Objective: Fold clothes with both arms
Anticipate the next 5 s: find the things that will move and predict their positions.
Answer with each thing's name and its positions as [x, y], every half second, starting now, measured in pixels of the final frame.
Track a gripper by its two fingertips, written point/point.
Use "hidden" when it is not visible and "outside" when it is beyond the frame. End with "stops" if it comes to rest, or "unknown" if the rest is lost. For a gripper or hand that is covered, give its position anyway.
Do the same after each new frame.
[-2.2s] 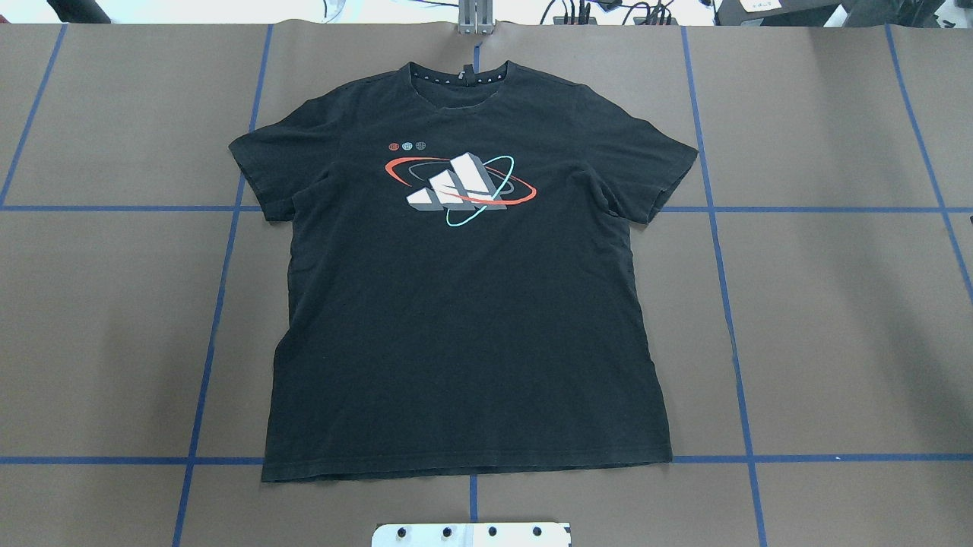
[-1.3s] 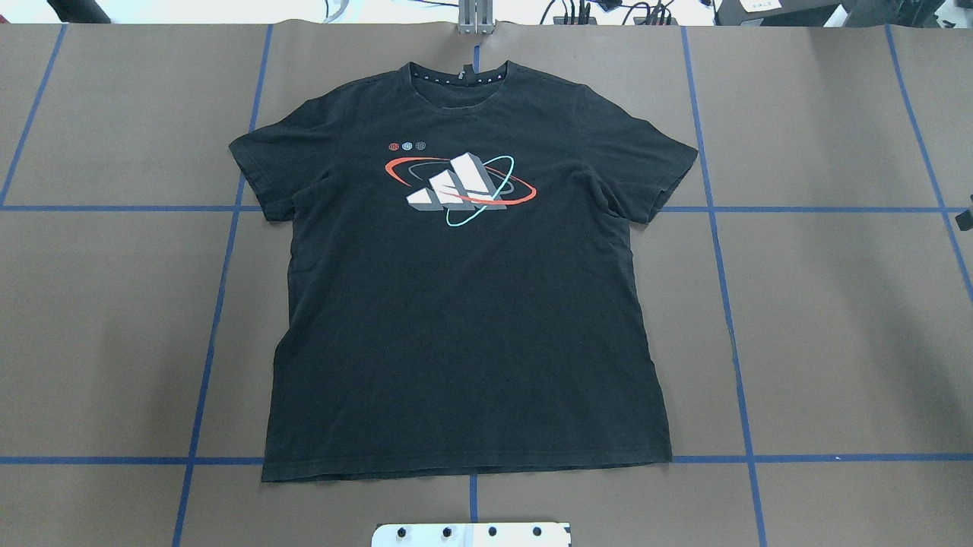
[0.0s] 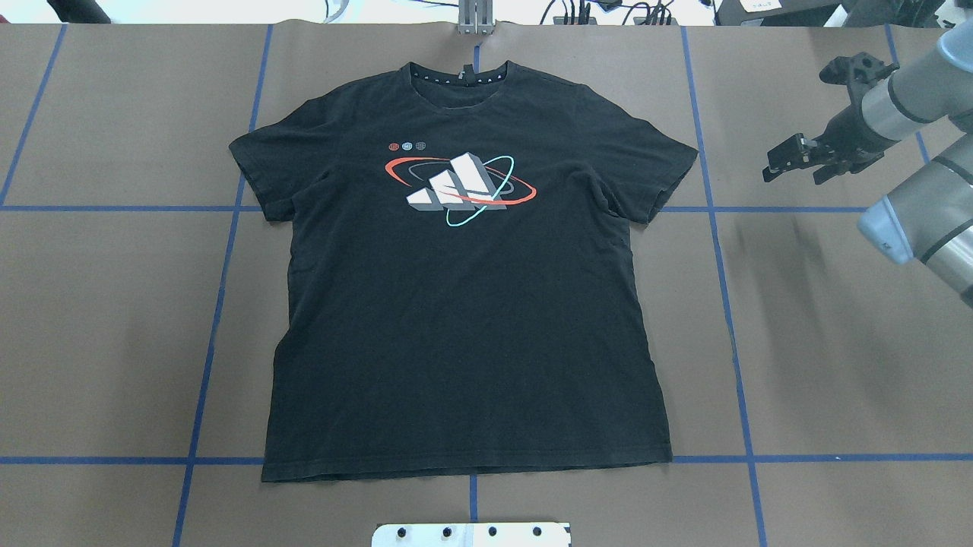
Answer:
robot's left gripper: outside outside outside outside outside outside outside outside outside outside outside/[41, 132]
robot's right gripper: [766, 178]/[813, 180] [730, 176]/[777, 178] [695, 167]/[740, 169] [682, 146]/[724, 153] [680, 148]/[720, 155] [681, 154]/[709, 159] [687, 151]/[688, 151] [621, 123]/[621, 123] [555, 130]/[555, 130] [530, 134]/[541, 140] [534, 163]/[579, 187]

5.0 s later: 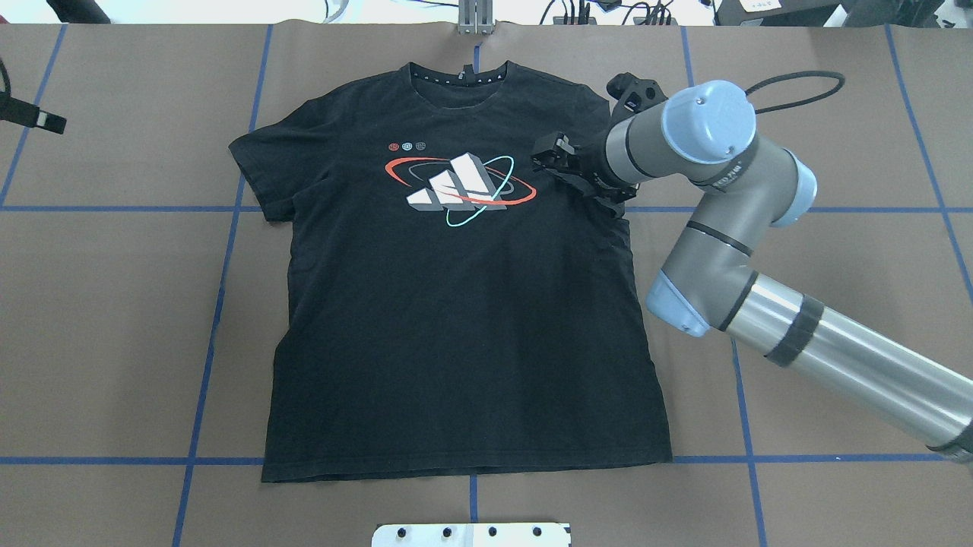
robot's left gripper: [10, 114]/[53, 129] [141, 121]/[182, 131] [198, 149]/[232, 155] [217, 150]/[240, 148] [219, 142]/[244, 140] [226, 151]/[248, 149] [233, 151]/[242, 151] [249, 144]/[249, 144] [286, 123]/[286, 123] [353, 112]/[354, 112] [386, 122]/[386, 121]
robot's right gripper: [538, 167]/[584, 191] [574, 195]/[621, 221] [579, 200]/[626, 227] [575, 206]/[622, 231] [573, 209]/[620, 234] [570, 212]/[617, 237] [568, 214]/[615, 239] stops

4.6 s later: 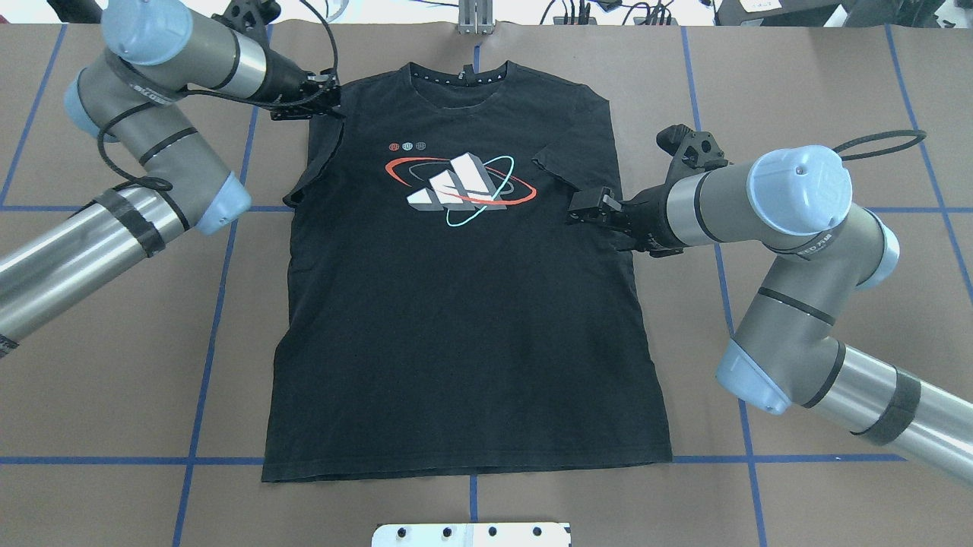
robot's left gripper: [366, 112]/[366, 112] [389, 124]/[390, 123] [370, 140]/[410, 121] [359, 153]/[403, 129] [347, 161]/[391, 136] [341, 163]/[385, 137] [339, 164]/[384, 138] [337, 165]/[381, 140] [336, 167]/[380, 141] [291, 210]/[335, 181] [213, 316]/[262, 290]
robot's right gripper: [569, 220]/[616, 244] [567, 222]/[614, 245] [582, 241]/[626, 270] [604, 324]/[650, 361] [613, 388]/[655, 427] [632, 415]/[674, 451] [641, 433]/[680, 465] [648, 440]/[680, 466] [669, 455]/[670, 456] [676, 466]/[677, 466] [696, 478]/[697, 479]

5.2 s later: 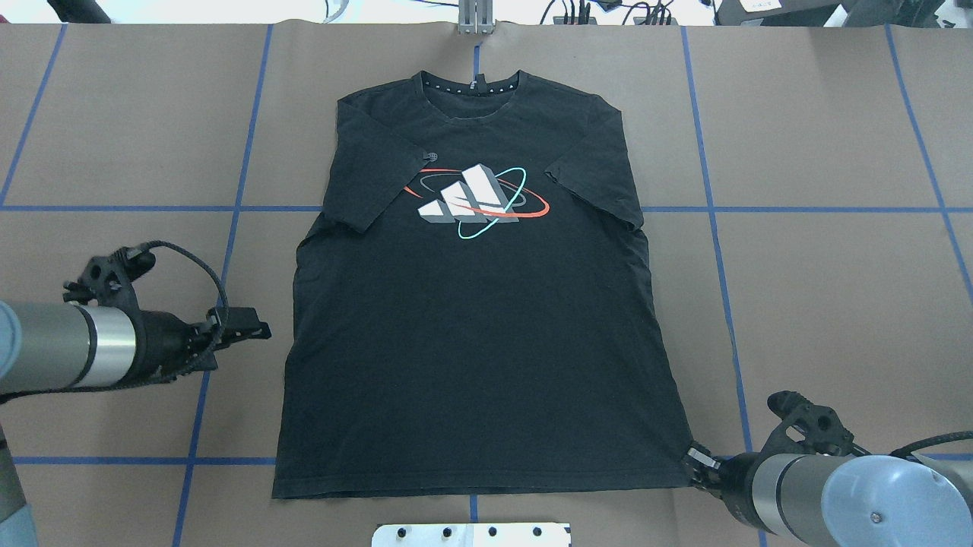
black printed T-shirt: [480, 293] [480, 293] [480, 293] [480, 293] [480, 293] [480, 293] [480, 295] [479, 298] [480, 313] [480, 322] [479, 286]
robot's left gripper: [215, 348]/[264, 321] [247, 441]/[295, 410] [258, 488]/[301, 458] [262, 496]/[298, 470] [273, 495]/[291, 481] [273, 500]/[291, 486] [280, 496]/[286, 491] [280, 501]/[281, 500] [269, 521]/[270, 520] [263, 492]/[264, 491] [246, 386]/[247, 385]
robot's right gripper: [697, 479]/[698, 480] [697, 479]/[698, 480] [696, 478]/[697, 479] [696, 478]/[697, 478] [696, 477]/[697, 478] [696, 475]/[697, 476] [695, 474]/[696, 475] [694, 475]/[695, 475] [708, 492]/[709, 493] [724, 460]/[725, 460] [710, 374]/[711, 375]

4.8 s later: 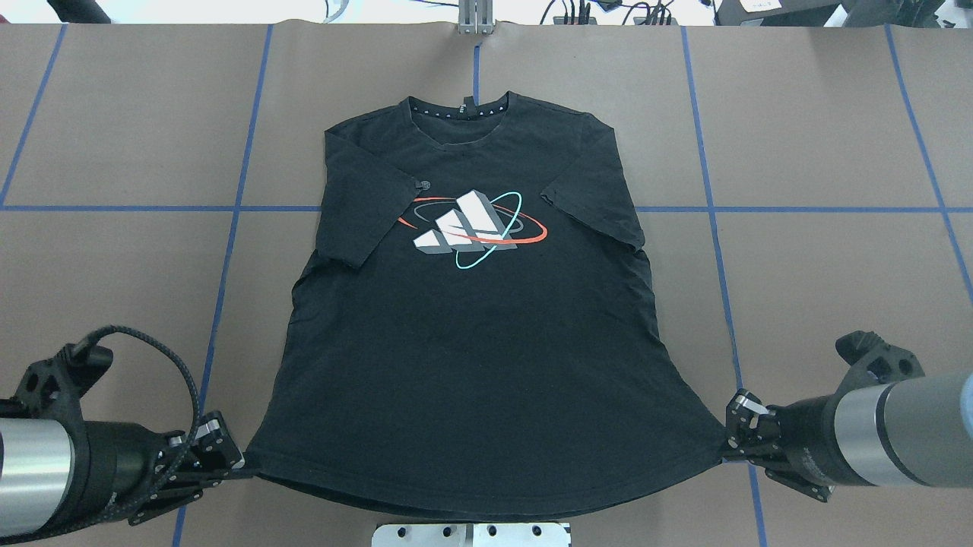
black printed T-shirt: [480, 319] [476, 249] [476, 229] [477, 217] [477, 205] [474, 200] stops
robot's left gripper: [253, 438]/[254, 437] [246, 318]/[247, 318] [251, 228]/[252, 227] [269, 179]/[270, 179] [271, 147]/[272, 146] [276, 137]/[277, 136] [278, 130]/[279, 130] [278, 121]/[280, 121] [256, 105]/[275, 95] [256, 91]/[278, 79] [259, 91]/[282, 77]
robot's right gripper: [721, 422]/[722, 423] [702, 314]/[703, 314] [718, 235]/[719, 235] [707, 179]/[707, 179] [684, 131]/[685, 132] [662, 107]/[663, 107] [653, 106]/[654, 107] [641, 103]/[642, 104] [618, 79]/[646, 103] [629, 139]/[664, 175] [636, 218]/[670, 259]

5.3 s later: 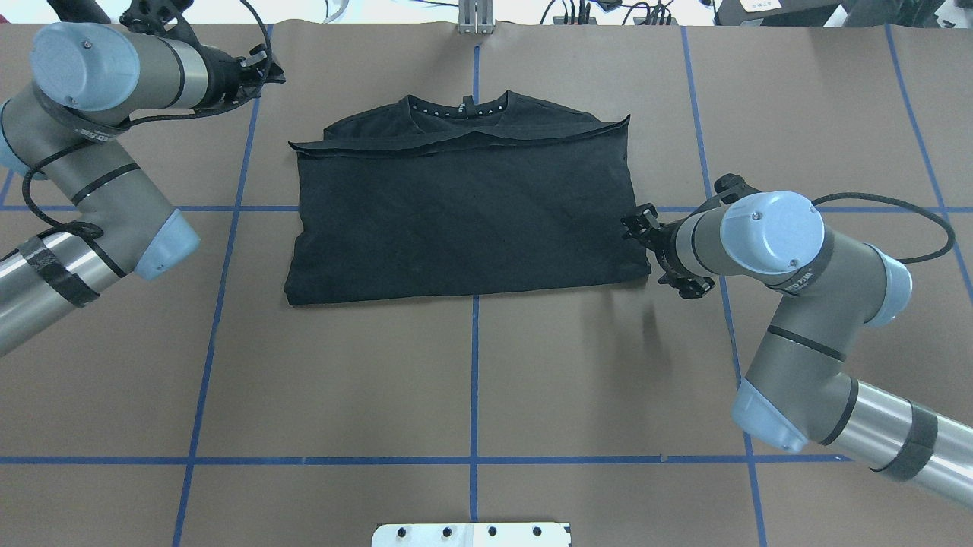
black printed T-shirt: [467, 201] [467, 201] [467, 201] [476, 205] [494, 224] [527, 288] [549, 341] stops
robot's left gripper: [259, 90]/[282, 77] [259, 89]/[282, 76] [259, 90]/[283, 76] [260, 90]/[284, 76] [262, 91]/[285, 76] [268, 90]/[292, 75] [282, 101]/[306, 84] [301, 176]/[328, 155] [321, 274]/[350, 254] [324, 312]/[353, 293] [327, 316]/[355, 298]
robot's right gripper: [629, 236]/[662, 276] [623, 245]/[654, 282] [632, 256]/[646, 273] [642, 263]/[643, 265] [675, 293]/[676, 295] [655, 429]/[657, 431] outside [623, 437]/[679, 481] [625, 275]/[668, 323] [622, 235]/[662, 279] [623, 234]/[663, 278]

